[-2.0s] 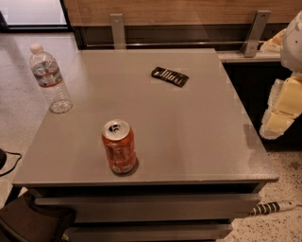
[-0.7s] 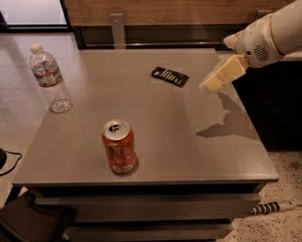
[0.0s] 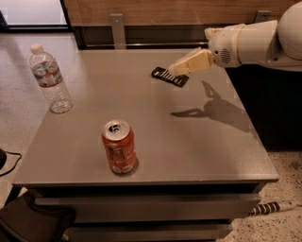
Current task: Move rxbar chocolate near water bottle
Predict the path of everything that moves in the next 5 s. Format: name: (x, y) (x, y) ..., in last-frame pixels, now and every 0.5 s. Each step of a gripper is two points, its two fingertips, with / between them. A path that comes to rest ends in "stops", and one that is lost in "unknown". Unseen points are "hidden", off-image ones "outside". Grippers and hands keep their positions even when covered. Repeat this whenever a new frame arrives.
black rxbar chocolate bar: (170, 77) (170, 77) (170, 77) (170, 77) (170, 77) (170, 77) (170, 77) (170, 77) (168, 77) (165, 77) (162, 78)
robot gripper: (171, 70)/(206, 31) (170, 69)/(208, 30) (174, 70)/(210, 33) (179, 73)/(213, 38) (185, 77)/(216, 43) (180, 78)/(208, 47) (169, 81)/(198, 52) (161, 86)/(189, 58) (158, 86)/(181, 62) (159, 84)/(174, 67) (159, 81)/(168, 71)

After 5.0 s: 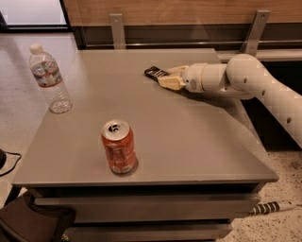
black rxbar chocolate bar: (162, 78) (162, 78) (162, 78) (162, 78) (162, 78) (164, 78) (171, 71) (167, 63) (151, 60) (134, 69) (119, 78)
robot gripper: (159, 81)/(168, 71) (159, 81)/(167, 71) (159, 81)/(167, 71) (159, 81)/(167, 71) (159, 81)/(167, 71) (161, 80)/(169, 71) (168, 75)/(177, 64) (166, 67)/(173, 55) (150, 65)/(157, 50) (134, 74)/(141, 59) (118, 83)/(126, 68)

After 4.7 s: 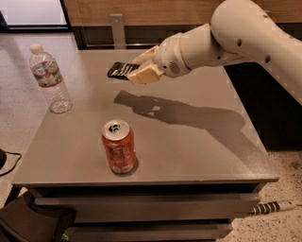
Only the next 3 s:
black rxbar chocolate bar: (128, 72) (114, 81) (100, 89) (89, 96) (85, 98) (84, 102) (88, 109)
robot gripper: (128, 77)/(135, 61) (113, 87)/(121, 71) (98, 96)/(107, 80) (86, 103)/(96, 87) (82, 105)/(92, 89) (77, 110)/(91, 89) (72, 119)/(97, 83)

